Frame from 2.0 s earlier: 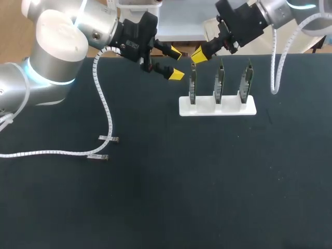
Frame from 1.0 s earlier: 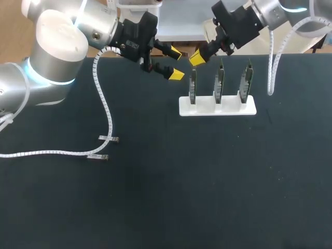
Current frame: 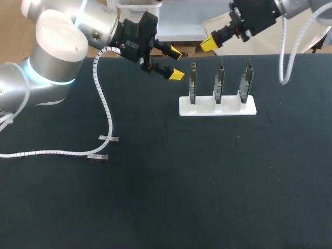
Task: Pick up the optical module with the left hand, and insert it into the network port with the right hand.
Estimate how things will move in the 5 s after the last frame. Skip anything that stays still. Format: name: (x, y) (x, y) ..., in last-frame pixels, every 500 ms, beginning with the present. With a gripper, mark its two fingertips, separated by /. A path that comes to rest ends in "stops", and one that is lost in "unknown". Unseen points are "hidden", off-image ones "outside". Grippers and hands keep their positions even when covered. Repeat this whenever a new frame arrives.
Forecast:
robot's left gripper: (179, 57)/(181, 76) (179, 57)/(181, 76) (179, 57)/(181, 76) (179, 57)/(181, 76) (179, 57)/(181, 76) (179, 57)/(181, 76) (181, 57)/(182, 76) (157, 57)/(151, 78) (117, 72)/(113, 92) (116, 76)/(113, 99) (117, 107)/(108, 132)
robot's right gripper: (203, 47)/(203, 47) (227, 52)/(226, 52) (232, 53)/(232, 53) (234, 55)/(234, 55) (236, 58)/(236, 57) (238, 62)/(235, 55) (240, 66)/(233, 51) stops

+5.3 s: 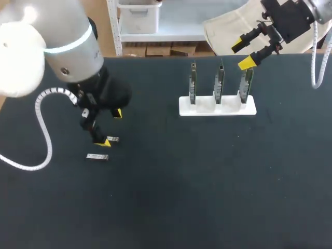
robot's left gripper: (117, 117)/(107, 143) (111, 120)/(100, 146) (111, 127)/(101, 150) (109, 126)/(99, 148) (107, 124)/(98, 147) (109, 125)/(101, 147) (109, 126)/(103, 148) (109, 129)/(103, 151) stops

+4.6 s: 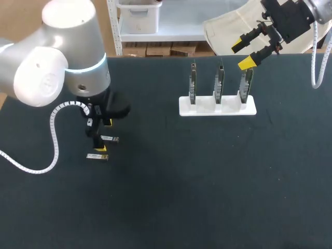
small silver optical module: (108, 139) (108, 139) (108, 139) (109, 139) (111, 136) (115, 122) (117, 99) (134, 76) (146, 58) (140, 60) (153, 52)
robot's left gripper: (108, 126)/(103, 149) (107, 128)/(102, 151) (105, 129)/(101, 152) (106, 131)/(103, 148) (104, 139)/(104, 142) (112, 122)/(112, 126) (109, 107)/(108, 110) (116, 97)/(116, 100) (148, 60)/(148, 63) (136, 71)/(136, 74) (152, 59)/(152, 62)

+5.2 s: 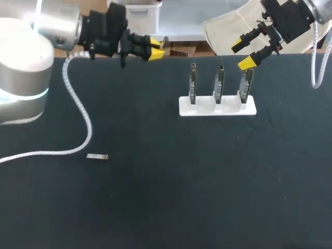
small silver optical module: (163, 45) (184, 29) (190, 31) (196, 34) (205, 37) (216, 39) (222, 44) (223, 48) (224, 50) stops
robot's left gripper: (162, 48)/(163, 52) (182, 33)/(183, 37) (176, 33)/(176, 36) (189, 37)/(190, 41) (206, 42)/(206, 45) (216, 43)/(217, 46) (221, 49)/(221, 51) (222, 53)/(223, 56) (224, 55)/(224, 58) stops

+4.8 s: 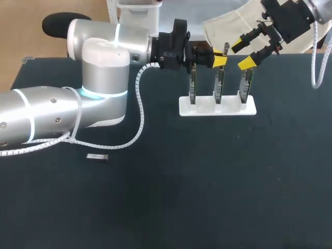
robot's left gripper: (225, 57)/(225, 60) (225, 57)/(225, 60) (225, 57)/(225, 60) (225, 57)/(225, 60) (225, 57)/(225, 60) (224, 57)/(225, 60) (224, 53)/(226, 64) (221, 49)/(224, 69) (211, 52)/(214, 71) (210, 54)/(213, 73) (213, 52)/(215, 71)
robot's right gripper: (240, 66)/(233, 51) (239, 61)/(233, 46) (230, 57)/(225, 40) (228, 57)/(222, 40) (225, 55)/(221, 42) (224, 49)/(223, 47) stops

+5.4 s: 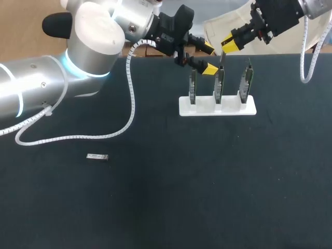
small silver optical module: (224, 53) (224, 56) (224, 59) stops
robot's right gripper: (223, 49)/(223, 46) (224, 51)/(223, 48) (224, 54)/(223, 51) stops

